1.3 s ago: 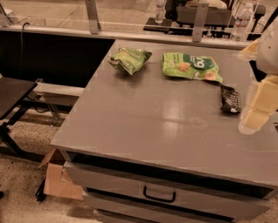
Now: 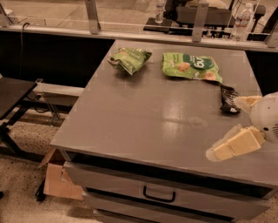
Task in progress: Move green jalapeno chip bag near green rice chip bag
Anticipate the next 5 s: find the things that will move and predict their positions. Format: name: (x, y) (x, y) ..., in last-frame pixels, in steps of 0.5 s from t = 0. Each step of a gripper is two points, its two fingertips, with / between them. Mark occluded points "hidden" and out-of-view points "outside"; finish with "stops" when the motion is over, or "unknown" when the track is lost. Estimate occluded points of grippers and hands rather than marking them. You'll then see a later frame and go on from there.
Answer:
robot gripper: (208, 155)/(235, 101) (195, 140)/(233, 92) (185, 136)/(228, 92) (174, 132)/(219, 91) (154, 118)/(202, 82) (138, 107)/(186, 73) (128, 98)/(174, 64) (118, 90)/(162, 56) (115, 82)/(149, 55) (117, 73)/(136, 58) (119, 65)/(123, 62)

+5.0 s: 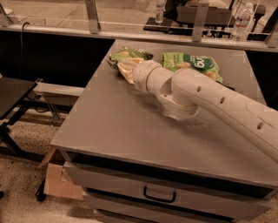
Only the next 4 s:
green jalapeno chip bag: (129, 60) (134, 62) (139, 64) (145, 67) (149, 70) stops
robot gripper: (119, 65)/(123, 62) (126, 66)/(131, 63) (134, 68)/(138, 65) (146, 75)/(150, 71) (155, 80)/(159, 78) (148, 88)/(171, 74) (147, 95)/(189, 71) (157, 101)/(215, 72) (185, 107)/(257, 78)

